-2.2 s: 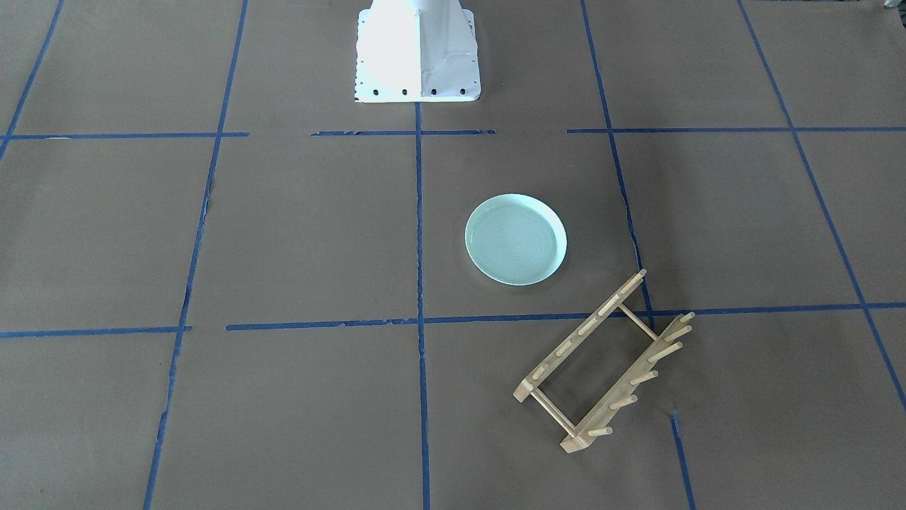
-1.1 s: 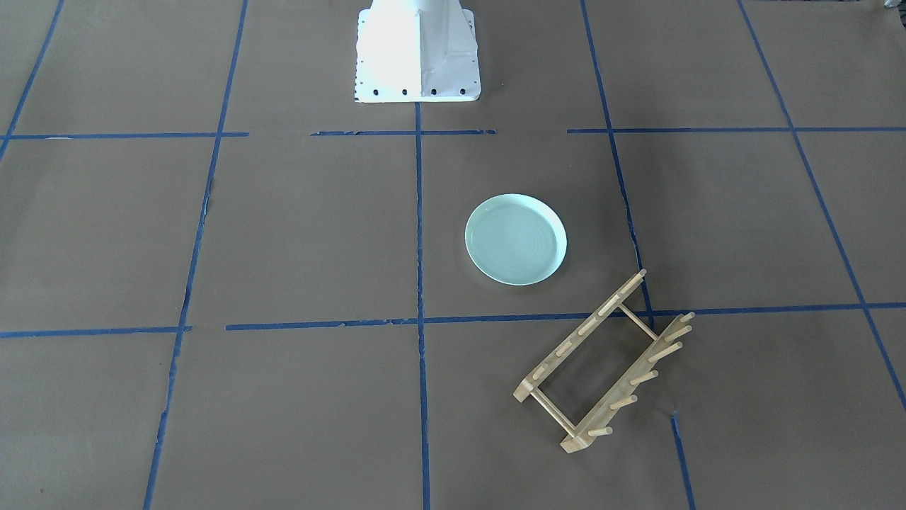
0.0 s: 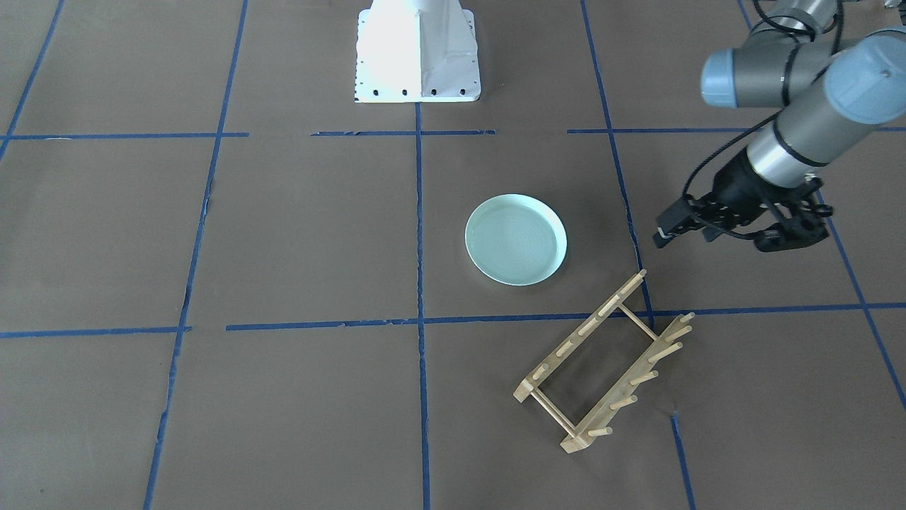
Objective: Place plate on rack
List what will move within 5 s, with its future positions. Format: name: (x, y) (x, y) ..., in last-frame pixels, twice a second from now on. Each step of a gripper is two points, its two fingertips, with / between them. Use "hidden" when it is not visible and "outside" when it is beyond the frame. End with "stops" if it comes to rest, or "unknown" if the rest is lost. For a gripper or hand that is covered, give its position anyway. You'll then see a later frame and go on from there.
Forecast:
light green plate: (515, 239) (515, 239) (515, 239) (515, 239) (515, 239) (514, 239) (514, 238) (542, 260) (571, 283) (612, 327) (653, 371)
robot's left gripper: (702, 238)/(657, 243) (558, 234)/(509, 245) (499, 245)/(452, 257) (491, 242)/(453, 252) (485, 241)/(455, 248) (479, 243)/(466, 246) (471, 243)/(469, 243) (482, 242)/(480, 243) (568, 276)/(567, 276) (660, 345)/(661, 345) (656, 356)/(656, 356)

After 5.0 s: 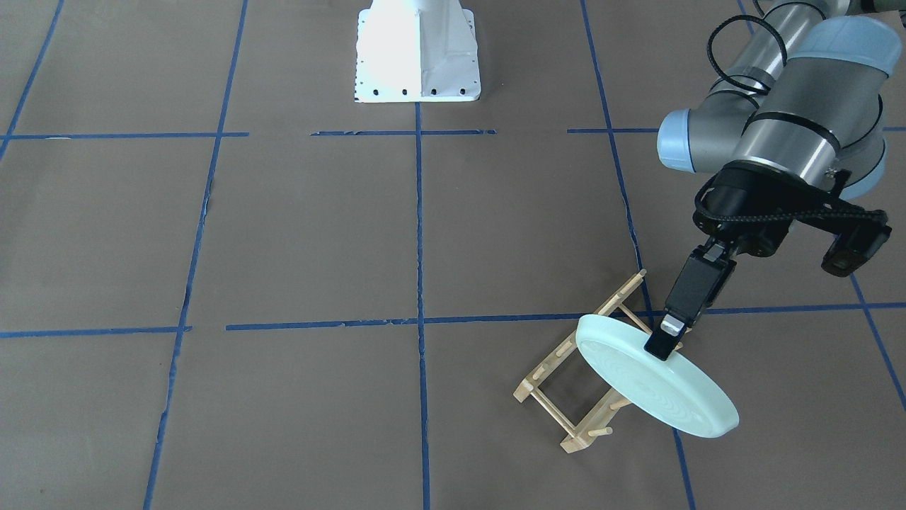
light green plate: (657, 375) (632, 373) (624, 374) (616, 376) (606, 378) (599, 381) (593, 385) stops
robot's left gripper: (654, 355)/(654, 355) (625, 353)/(625, 353) (612, 354)/(612, 354) (605, 357)/(604, 357) (595, 360)/(594, 360) (587, 362)/(586, 362) (584, 361)/(581, 361) (629, 367)/(603, 367) (824, 336)/(779, 336) outside outside

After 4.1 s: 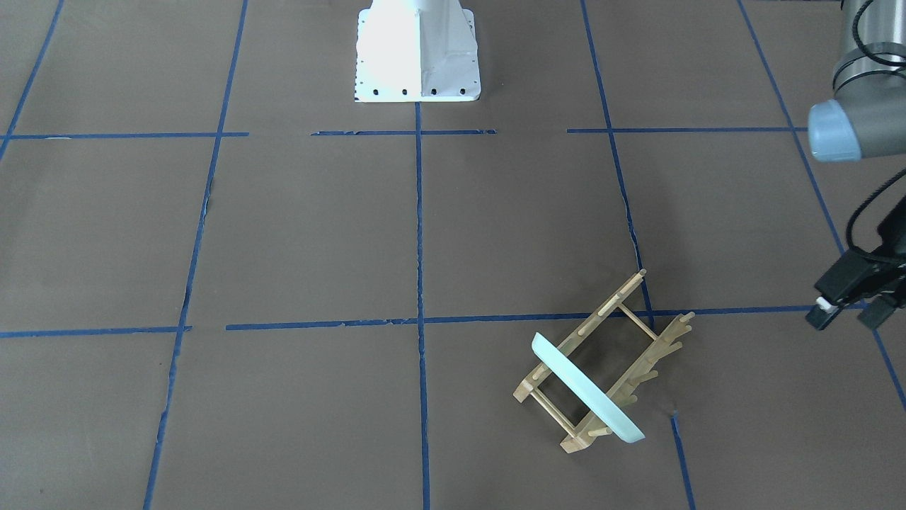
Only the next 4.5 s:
robot's left gripper: (865, 327)/(815, 326) outside outside outside outside outside outside stops

